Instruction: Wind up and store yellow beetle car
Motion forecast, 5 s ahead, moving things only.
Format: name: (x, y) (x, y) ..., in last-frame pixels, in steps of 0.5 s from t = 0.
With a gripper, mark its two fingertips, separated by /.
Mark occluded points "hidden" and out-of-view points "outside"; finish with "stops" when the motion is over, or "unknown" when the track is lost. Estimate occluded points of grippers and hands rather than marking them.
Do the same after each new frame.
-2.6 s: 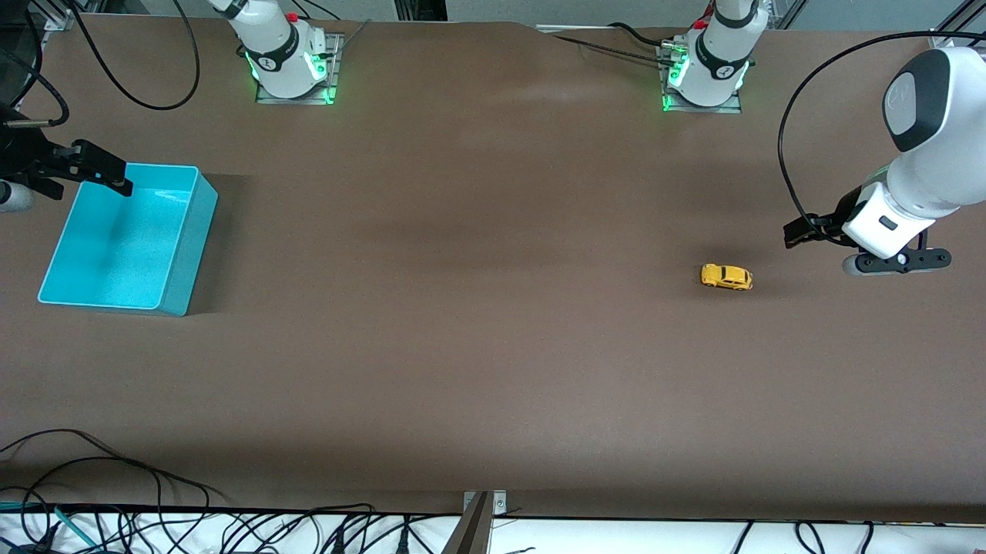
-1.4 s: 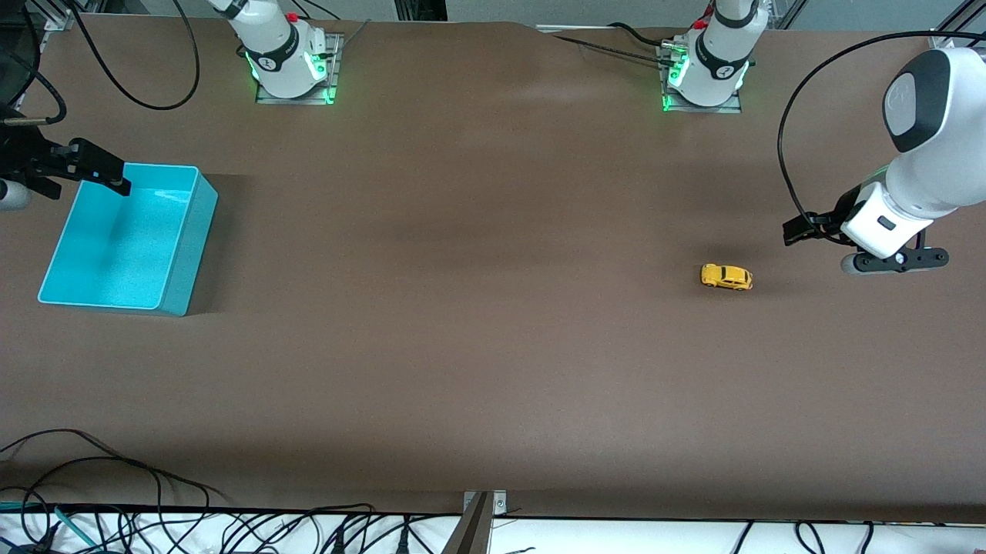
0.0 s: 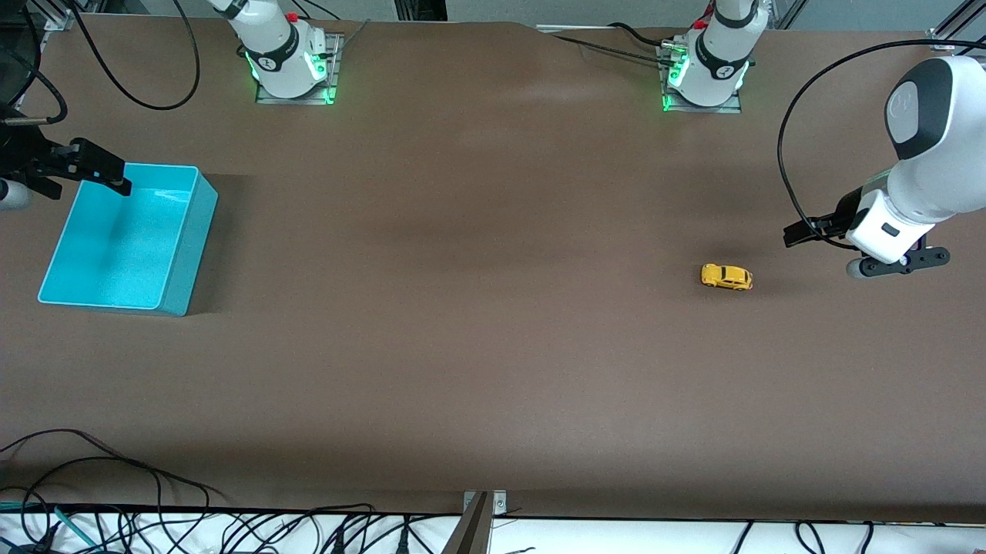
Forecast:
robot's left gripper: (788, 241)/(836, 233) (787, 240)/(835, 232) (783, 243)/(826, 226) (784, 251)/(814, 218) (763, 281)/(773, 240) (744, 299)/(746, 259) (740, 306)/(739, 267) (730, 304)/(730, 266) (726, 298)/(727, 259) (725, 292)/(727, 255) (722, 281)/(724, 261)

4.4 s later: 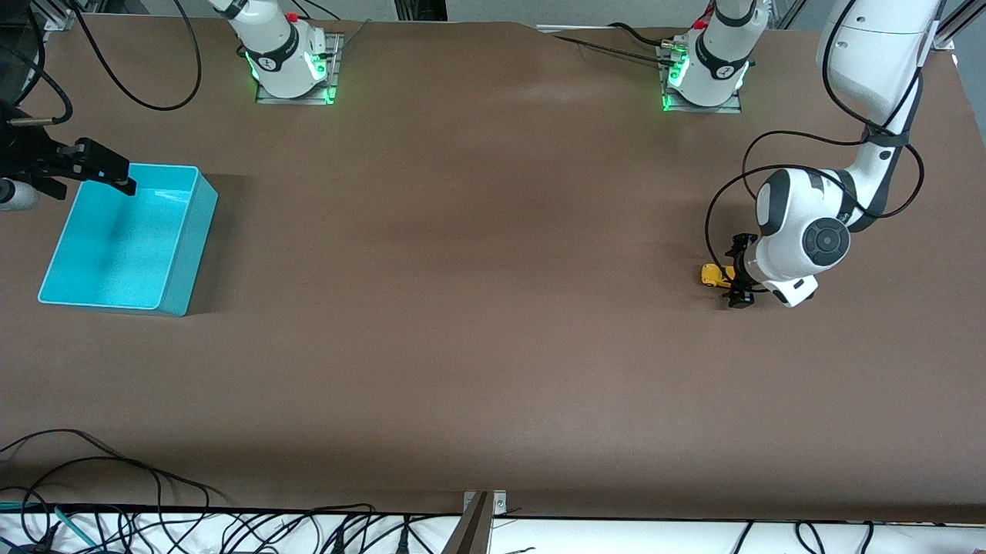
yellow beetle toy car: (726, 277) (726, 276) (716, 271) (671, 266) (657, 266) (672, 272) (698, 275) (719, 276) stops
robot's left gripper: (725, 294)/(728, 257) (722, 284)/(724, 258) (718, 282)/(720, 263) (668, 275)/(669, 256) (651, 273)/(653, 255) (666, 278)/(667, 260) (695, 283)/(696, 264) (716, 285)/(717, 267) (734, 287)/(735, 268) stops

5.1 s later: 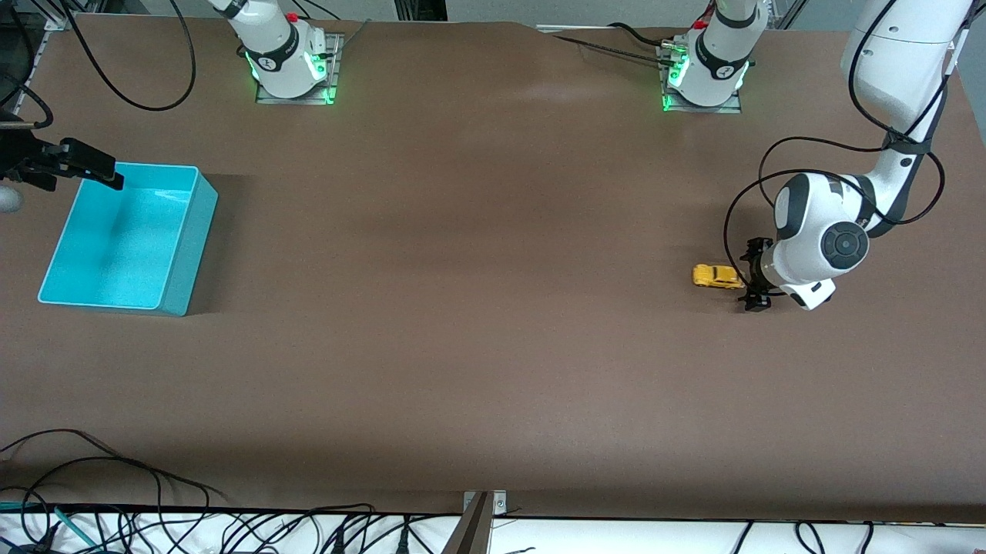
yellow beetle toy car: (718, 277) (584, 264) (379, 244) (248, 231) stops
robot's left gripper: (741, 297)/(742, 261) (741, 300)/(743, 262) (743, 309)/(749, 270) (759, 318)/(780, 282) (761, 313)/(795, 287) (761, 296)/(806, 283) (770, 276)/(821, 269) (776, 269)/(828, 264) stops
robot's right gripper: (57, 185)/(118, 183) (57, 185)/(118, 183) (57, 185)/(118, 183) (57, 185)/(118, 183) (57, 185)/(118, 183) (57, 185)/(118, 184) (68, 198)/(127, 197) (77, 209)/(133, 211) (124, 219)/(173, 224) (166, 210)/(210, 215) (201, 207)/(238, 222)

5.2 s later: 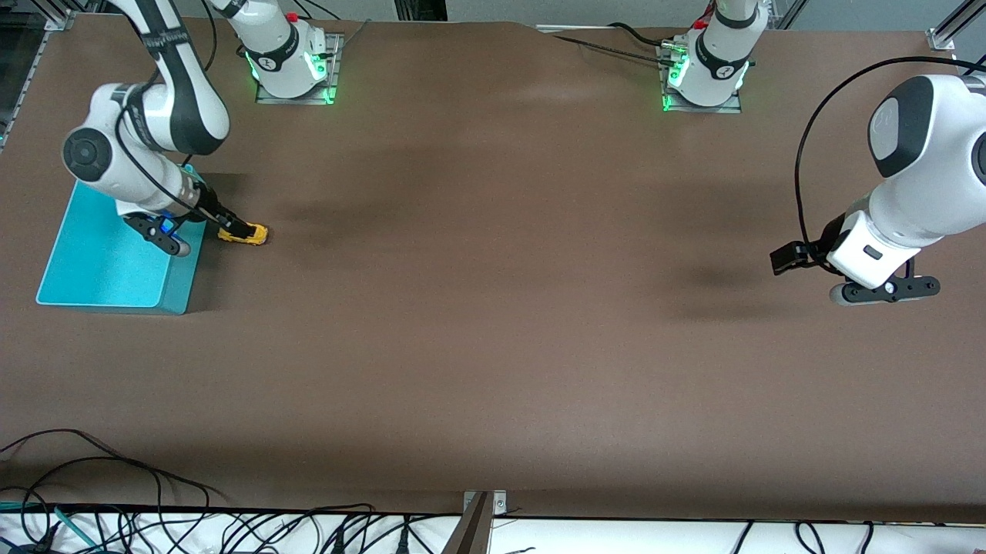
yellow beetle toy car: (242, 232) (242, 232) (241, 233) (240, 233) (238, 233) (212, 221) (184, 208) (135, 195) (131, 194) (147, 201) (151, 203)
robot's right gripper: (217, 208)/(248, 231) (238, 217)/(253, 251) (242, 215)/(250, 251) (238, 215)/(244, 246) (236, 227)/(238, 246) (216, 220)/(219, 239) (181, 202)/(184, 223) (126, 185)/(131, 205) (126, 187)/(132, 206) (144, 194)/(150, 212) (132, 186)/(145, 222)

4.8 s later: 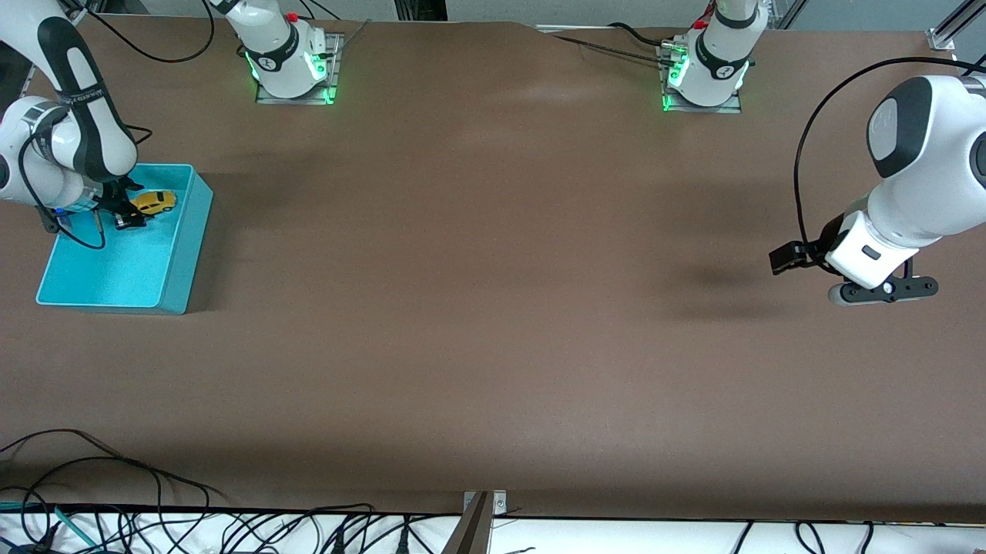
robot's right gripper: (140, 190)/(150, 216) (132, 185)/(145, 221) (104, 182)/(115, 220) (70, 164)/(85, 206) (84, 195)/(107, 236) (85, 188)/(113, 228) (42, 165)/(91, 191) (55, 174)/(111, 186) (70, 183)/(132, 178) (52, 169)/(117, 164) (64, 170)/(129, 163)

